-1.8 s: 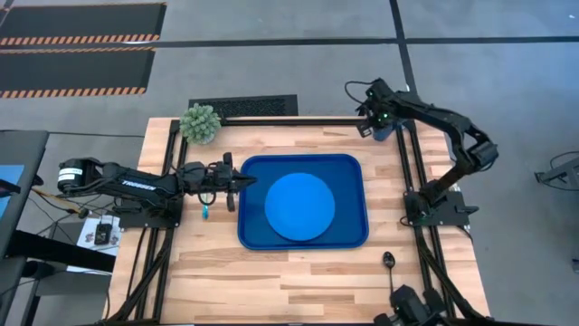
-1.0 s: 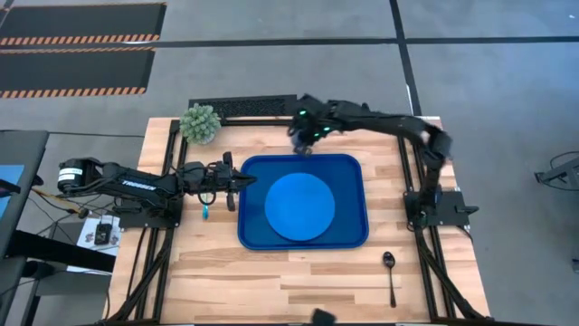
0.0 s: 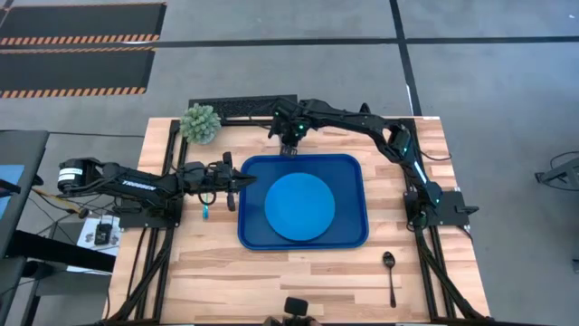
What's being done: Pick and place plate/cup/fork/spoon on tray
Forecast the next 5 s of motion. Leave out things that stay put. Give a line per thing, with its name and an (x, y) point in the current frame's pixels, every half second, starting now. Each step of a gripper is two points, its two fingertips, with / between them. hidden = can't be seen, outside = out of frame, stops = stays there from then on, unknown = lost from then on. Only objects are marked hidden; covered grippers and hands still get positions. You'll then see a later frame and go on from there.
translucent blue cup: (288, 135) (288, 135) (288, 135) (288, 135) (288, 135) (287, 135) (285, 135) (279, 135) (267, 143) (258, 159) (257, 163)
robot's left gripper: (257, 178)/(257, 178) (257, 178)/(257, 178) (257, 177)/(257, 177) (270, 163)/(270, 163) (282, 147)/(283, 149) (285, 136)/(286, 144) (285, 136)/(284, 144) (281, 138)/(281, 138) (264, 157)/(265, 157) (260, 172)/(260, 172) (258, 173)/(258, 173)
robot's right gripper: (285, 144)/(286, 140) (290, 133)/(292, 127) (301, 137)/(301, 136) (318, 150)/(318, 149) (321, 160)/(322, 160) stops

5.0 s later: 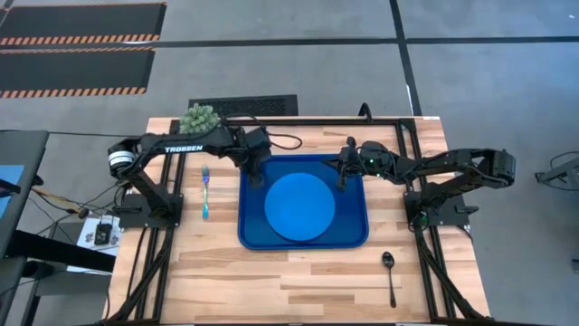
robot's left gripper: (258, 173)/(258, 173) (260, 172)/(261, 173) (263, 167)/(265, 171) (260, 158)/(261, 164) (257, 178)/(257, 179) (251, 186)/(251, 186) stops
robot's right gripper: (321, 161)/(322, 161) (321, 161)/(322, 161) (321, 161)/(322, 161) (322, 162)/(322, 161) (321, 168)/(321, 168) (340, 193)/(340, 193) (345, 207)/(345, 207) (335, 209)/(335, 209) (335, 208)/(335, 207) (351, 223)/(352, 223) (383, 260)/(386, 258)

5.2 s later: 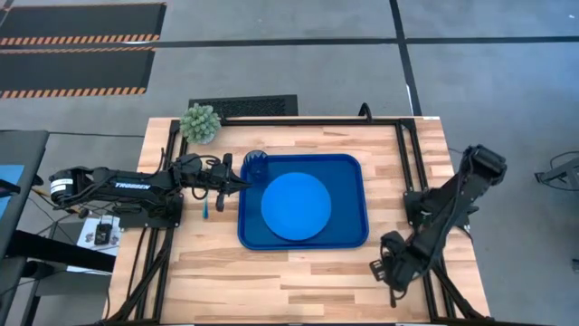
dark metal spoon: (390, 278) (378, 271) (367, 264) (355, 267) (344, 276) (337, 281) (337, 281) (337, 281) (335, 277) (324, 256) (313, 236)
robot's right gripper: (390, 270)/(398, 267) (387, 278)/(394, 277) (378, 272)/(379, 272) (331, 254)/(331, 254) (332, 284)/(332, 284) (335, 282)/(337, 280) (338, 286)/(341, 283) (338, 292)/(345, 282) (343, 285)/(344, 283) (342, 282)/(342, 281) (328, 263)/(328, 262)

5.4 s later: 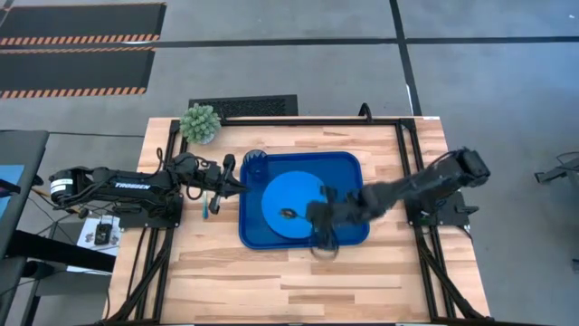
dark metal spoon: (304, 219) (283, 185) (271, 178) (271, 183) (272, 187) (272, 191) (276, 181) (283, 163) (283, 164) (283, 164) (309, 163)
robot's left gripper: (250, 189)/(250, 189) (252, 182)/(252, 182) (267, 172)/(264, 180) (270, 171)/(266, 180) (268, 171)/(265, 178) (267, 174)/(267, 174) (273, 157)/(273, 157) (273, 143)/(273, 143) (273, 143)/(273, 143) (273, 143)/(274, 144) (267, 144)/(270, 150)
robot's right gripper: (310, 221)/(310, 221) (284, 186)/(284, 186) (273, 183)/(272, 183) (273, 188)/(273, 187) (274, 193)/(274, 193) (275, 196)/(274, 193) (291, 178)/(293, 167) (287, 163)/(294, 152) (278, 161)/(283, 153) (283, 155)/(283, 155) (299, 153)/(300, 153)

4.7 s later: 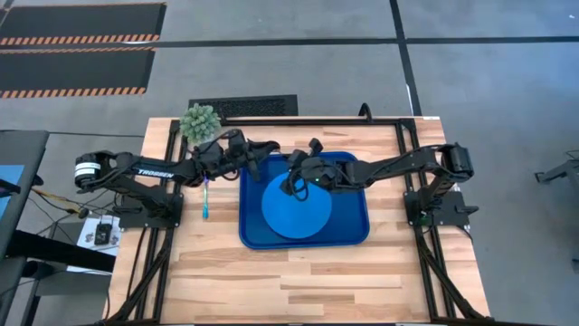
dark metal spoon: (283, 164) (321, 162) (348, 190) (352, 193) (353, 194) (353, 195) stops
robot's left gripper: (273, 144)/(274, 146) (261, 146)/(265, 153) (252, 154)/(253, 157) (252, 157)/(252, 158) (252, 158)/(252, 158) (252, 158)/(252, 158) (252, 157)/(252, 158) (252, 158)/(252, 158) (252, 158)/(252, 158) (252, 158)/(252, 159) (252, 165)/(253, 165)
robot's right gripper: (283, 156)/(283, 155) (318, 159)/(319, 158) (348, 189)/(348, 189) (353, 192)/(353, 192) (353, 192)/(354, 192) (353, 193)/(354, 193) (352, 195)/(353, 195) (352, 196)/(354, 196) (353, 196)/(356, 196) (348, 192)/(351, 191) (319, 183)/(319, 183)

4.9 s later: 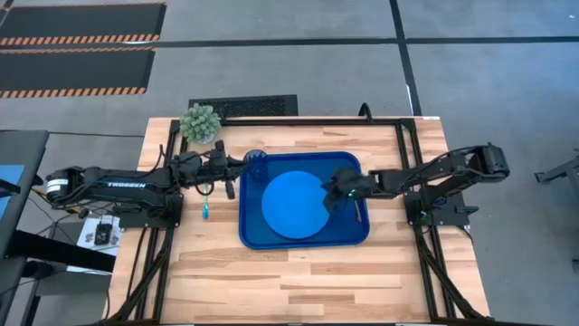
iridescent fork: (205, 192) (205, 192) (205, 192) (205, 192) (205, 192) (206, 191) (206, 189) (207, 189) (207, 189) (208, 188) (208, 177)
robot's left gripper: (253, 164)/(253, 164) (240, 176)/(240, 176) (209, 195)/(209, 195) (201, 187)/(208, 190) (202, 186)/(208, 189) (204, 193)/(209, 196) (206, 185)/(206, 185) (208, 187)/(209, 187) (206, 187)/(211, 190) (207, 186)/(207, 187) (209, 175)/(209, 175)
robot's right gripper: (322, 186)/(322, 186) (321, 160)/(321, 160) stops

